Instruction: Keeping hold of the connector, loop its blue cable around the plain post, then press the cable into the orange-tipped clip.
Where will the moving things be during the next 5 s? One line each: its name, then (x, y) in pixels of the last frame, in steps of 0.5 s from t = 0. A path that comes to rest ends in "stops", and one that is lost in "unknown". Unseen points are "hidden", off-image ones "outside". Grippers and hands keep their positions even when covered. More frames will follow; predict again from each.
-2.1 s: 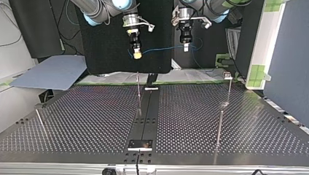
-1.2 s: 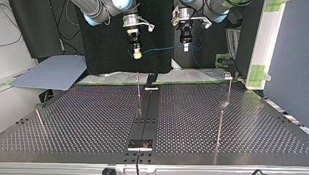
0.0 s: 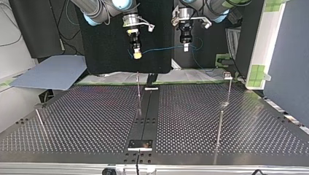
thin blue cable with connector: (182, 51) (182, 51) (182, 51) (182, 51) (182, 51) (183, 51) (184, 50) (185, 48) (186, 48) (187, 54) (188, 62)
robot's left gripper: (186, 51) (186, 51) (186, 51) (186, 51) (186, 51) (186, 51) (187, 50) (189, 44) (189, 46) (193, 51) (195, 64)
robot's right gripper: (138, 56) (138, 56) (138, 56) (138, 56) (138, 56) (141, 52) (142, 51) (142, 51) (144, 51) (150, 62) (147, 78)

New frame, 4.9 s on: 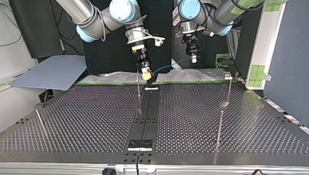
thin blue cable with connector: (188, 60) (189, 71) (191, 80) (201, 89) (214, 97) (215, 107) (214, 111) (209, 109) (205, 107) (203, 105) (202, 102)
robot's left gripper: (194, 61) (199, 74) (211, 87) (235, 102) (264, 118) (268, 139) (262, 135) (245, 129) (237, 126) (232, 128) (231, 126)
robot's right gripper: (148, 75) (141, 85) (132, 87) (133, 92) (133, 90) (138, 103) (143, 109) (141, 113) (143, 106) (145, 96) (146, 83)

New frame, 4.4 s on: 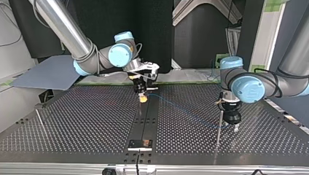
thin blue cable with connector: (203, 105) (202, 103) (202, 101) (199, 99) (196, 97) (194, 96) (192, 94) (190, 92) (191, 93) stops
robot's right gripper: (144, 97) (146, 86) (149, 74) (147, 70) (141, 67) (138, 59) (134, 47) (133, 46) (135, 44) (134, 50) (130, 51)

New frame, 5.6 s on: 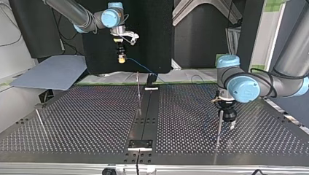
robot's left gripper: (228, 125) (227, 124) (226, 124) (225, 123) (226, 116) (221, 113) (217, 110) (223, 101) (245, 112) (250, 119) (228, 120)
robot's right gripper: (123, 59) (121, 62) (119, 65) (122, 60) stops

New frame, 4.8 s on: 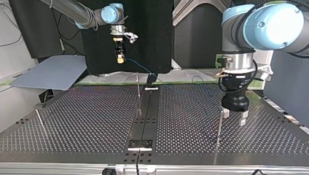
robot's left gripper: (237, 120) (225, 115) (230, 107) (222, 99) (229, 89) (236, 87) (235, 87) (217, 93) (191, 99) (186, 101) (193, 110)

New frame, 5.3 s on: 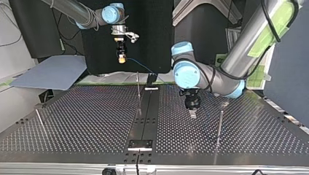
robot's left gripper: (195, 113) (200, 108) (202, 109) (202, 106) (198, 100) (194, 97) (188, 95) (179, 89) (167, 83) (160, 81) (150, 76)

